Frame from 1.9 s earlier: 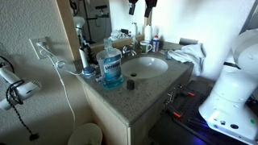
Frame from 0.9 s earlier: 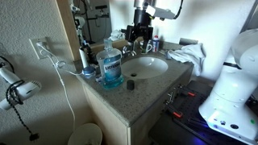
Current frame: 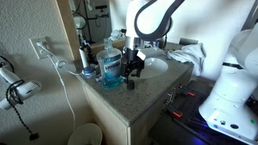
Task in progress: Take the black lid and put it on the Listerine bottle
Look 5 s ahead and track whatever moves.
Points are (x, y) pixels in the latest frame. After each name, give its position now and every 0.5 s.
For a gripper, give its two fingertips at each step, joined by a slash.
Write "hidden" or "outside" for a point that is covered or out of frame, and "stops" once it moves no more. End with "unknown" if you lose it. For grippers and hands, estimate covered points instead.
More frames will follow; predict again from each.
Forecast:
black lid: (131, 85) (131, 85) (131, 84) (134, 73) (126, 59) (117, 45) (108, 31) (103, 34) (104, 33) (106, 33) (107, 34)
gripper: (137, 77)/(126, 82) (135, 81)/(127, 86) (132, 82)/(127, 85) (134, 72)/(129, 76) (137, 44)/(132, 46) (125, 26)/(119, 27) (110, 29)/(103, 29) (104, 33)/(97, 34) (105, 31)/(98, 32) (107, 32)/(100, 33) (108, 32)/(101, 34)

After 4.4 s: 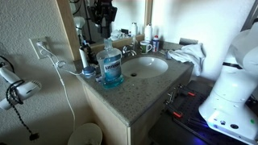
black lid: (106, 33) (107, 33) (108, 34) (108, 33) (108, 33) (108, 33) (108, 34) (107, 36) (108, 38) (108, 41) (108, 42)
gripper: (107, 31)/(100, 32) (107, 32)/(101, 33) (109, 33)/(102, 34) (109, 33)/(103, 34) (110, 32)/(103, 33) (110, 31)/(103, 33) (109, 33)/(103, 34) (108, 35)/(101, 37) (109, 37)/(102, 39) (109, 40)/(103, 42) (109, 41)/(103, 43)

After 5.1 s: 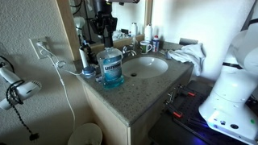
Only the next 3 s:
gripper: (110, 41)/(103, 43) (110, 41)/(103, 43) (112, 41)/(104, 43) (113, 41)/(105, 42) (118, 41)/(104, 45) (118, 36)/(102, 39) (118, 23)/(102, 24)

